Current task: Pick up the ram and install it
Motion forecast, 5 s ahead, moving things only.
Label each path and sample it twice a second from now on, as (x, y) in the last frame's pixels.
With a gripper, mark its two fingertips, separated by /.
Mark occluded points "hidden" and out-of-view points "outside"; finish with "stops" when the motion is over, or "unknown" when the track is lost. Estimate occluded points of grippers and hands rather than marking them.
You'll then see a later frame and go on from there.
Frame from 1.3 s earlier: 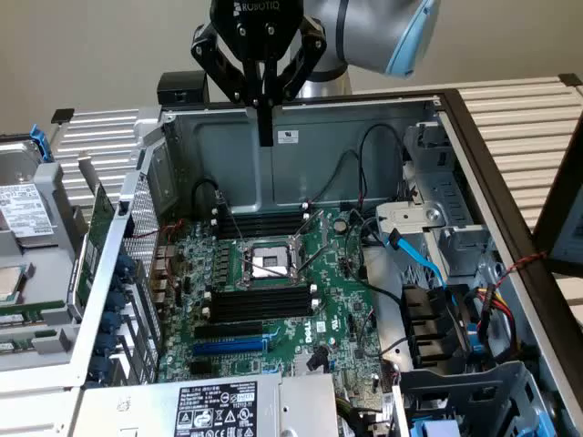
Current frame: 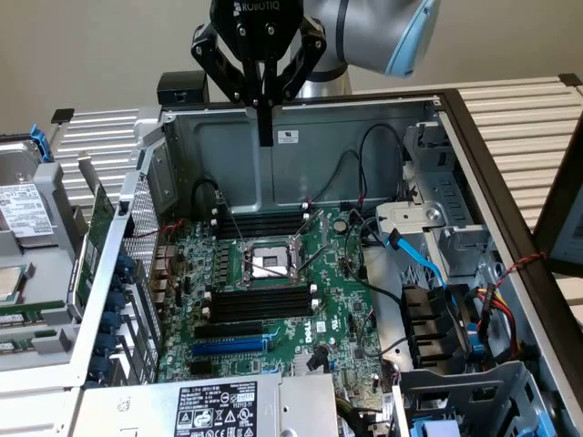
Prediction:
black robot gripper: (263, 146)/(270, 146) (245, 147)/(252, 147) (227, 149)/(234, 149) (209, 151)/(216, 151) (188, 153)/(195, 152) (166, 155)/(173, 154) (144, 156)/(151, 155) (121, 158)/(128, 158) (100, 160)/(107, 160) (80, 162)/(87, 162) (62, 164)/(69, 164)

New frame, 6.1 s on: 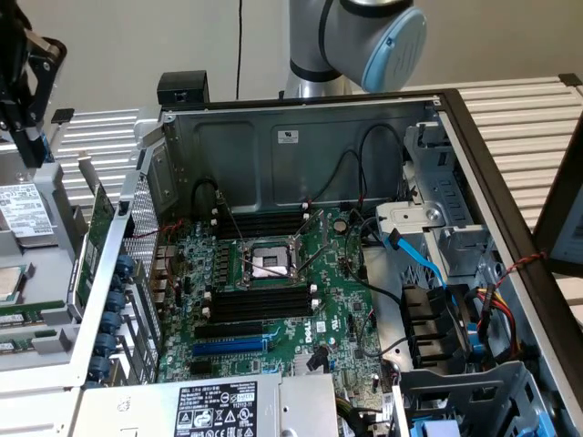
black robot gripper: (29, 168)/(36, 168) (12, 170)/(19, 169) (2, 171)/(3, 170) outside outside outside outside outside outside outside outside

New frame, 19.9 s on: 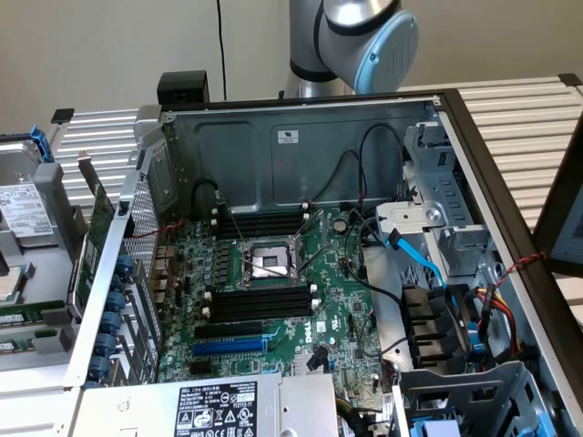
black robot gripper: (0, 301)/(2, 275) (0, 310)/(5, 283) (0, 319)/(8, 292) (2, 327)/(11, 300) (5, 334)/(15, 307) (8, 341)/(17, 313) (10, 346)/(18, 318) (13, 351)/(20, 322) (15, 350)/(21, 329) (17, 349)/(21, 337) (18, 349)/(22, 342)

